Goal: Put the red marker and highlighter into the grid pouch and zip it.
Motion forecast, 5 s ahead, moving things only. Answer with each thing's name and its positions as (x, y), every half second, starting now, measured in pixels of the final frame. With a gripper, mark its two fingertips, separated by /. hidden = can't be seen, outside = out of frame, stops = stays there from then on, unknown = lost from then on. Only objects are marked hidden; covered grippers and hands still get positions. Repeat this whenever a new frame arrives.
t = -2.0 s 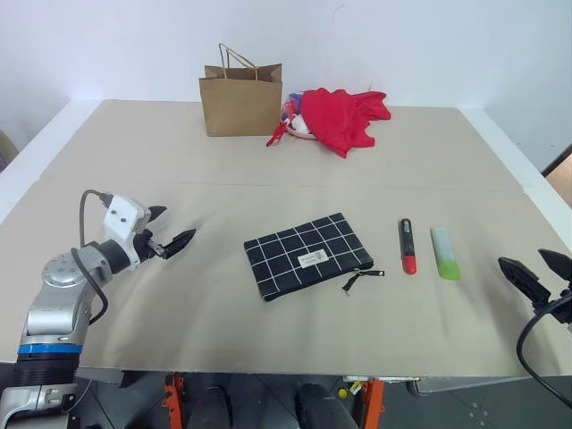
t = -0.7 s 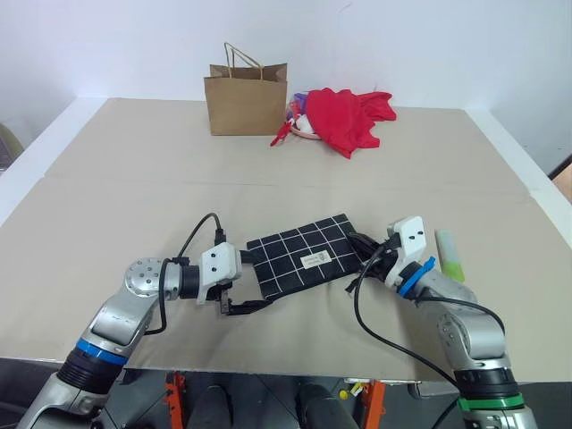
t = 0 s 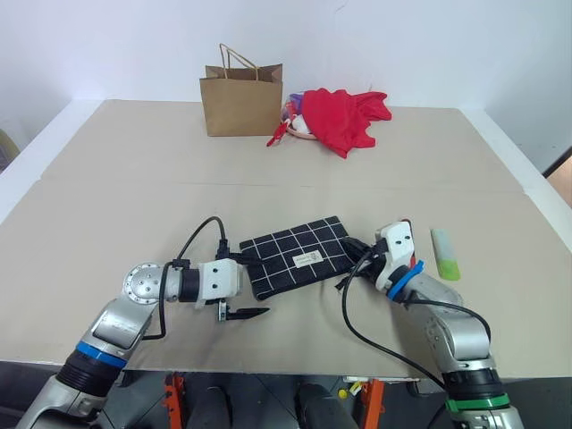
black grid pouch: (303, 257) (296, 253) (290, 250) (293, 249) (297, 248) (300, 246) (305, 246) (309, 244) (313, 243) stops
left gripper: (264, 262)/(270, 309) (267, 269)/(269, 292) (270, 274)/(270, 278) (274, 268)/(273, 272) (278, 262)/(276, 266) (281, 256)/(279, 261) (284, 256)/(283, 260) (288, 254)/(286, 258) (291, 251)/(290, 256) stops
right gripper: (340, 240)/(343, 238) (332, 243)/(336, 240) (326, 245)/(330, 242) (323, 254)/(333, 240) (320, 263)/(336, 238) (321, 263)/(333, 239) (314, 260)/(319, 251) (289, 255)/(290, 252) (262, 253)/(263, 249) (253, 251)/(254, 248) (313, 256)/(337, 221)

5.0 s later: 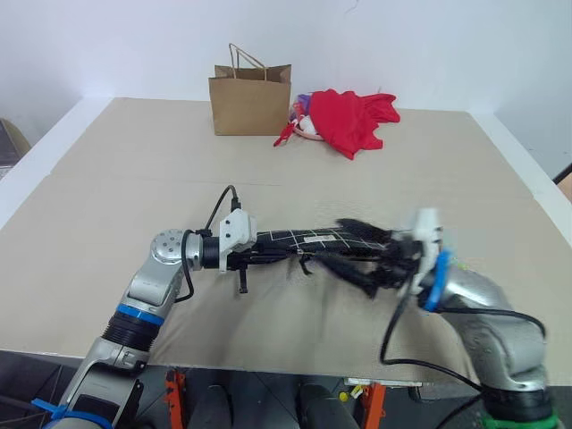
red and black marker: hidden (409, 247) (411, 241) (398, 203) (380, 207) (366, 236) (352, 256) (344, 253) (336, 249) stops
green highlighter: (446, 254) hidden (446, 254) (446, 254) hidden hidden hidden hidden (460, 257) (459, 256) (425, 253)
right gripper: (313, 256)/(337, 221) (388, 240)/(424, 233) (392, 247)/(421, 247) (397, 218)/(410, 212) (385, 223)/(393, 209) (373, 249)/(379, 231) (361, 268)/(365, 248) (400, 266)/(412, 256) (439, 264)/(460, 265) (452, 268)/(468, 270) (424, 268)/(441, 262)

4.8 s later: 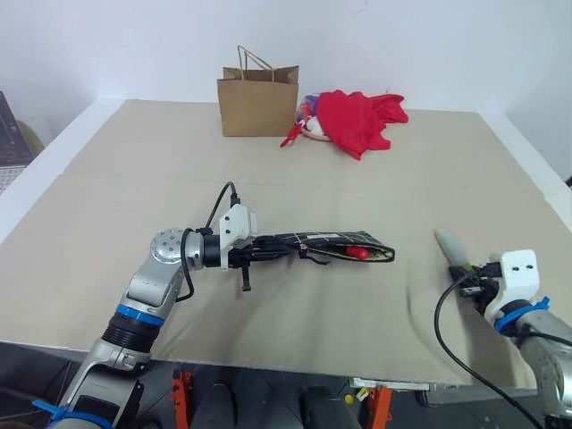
green highlighter: (455, 253) (379, 253) (372, 254) (364, 253) (347, 249) (331, 248) hidden hidden hidden hidden hidden
right gripper: (449, 267)/(467, 268) (387, 269)/(403, 252) (378, 268)/(390, 250) (363, 269)/(372, 244) (359, 280)/(364, 238) (360, 290)/(362, 238) (335, 277)/(336, 246) (310, 263)/(310, 253) (330, 260)/(331, 256) (373, 260)/(373, 256) (399, 260)/(400, 256)

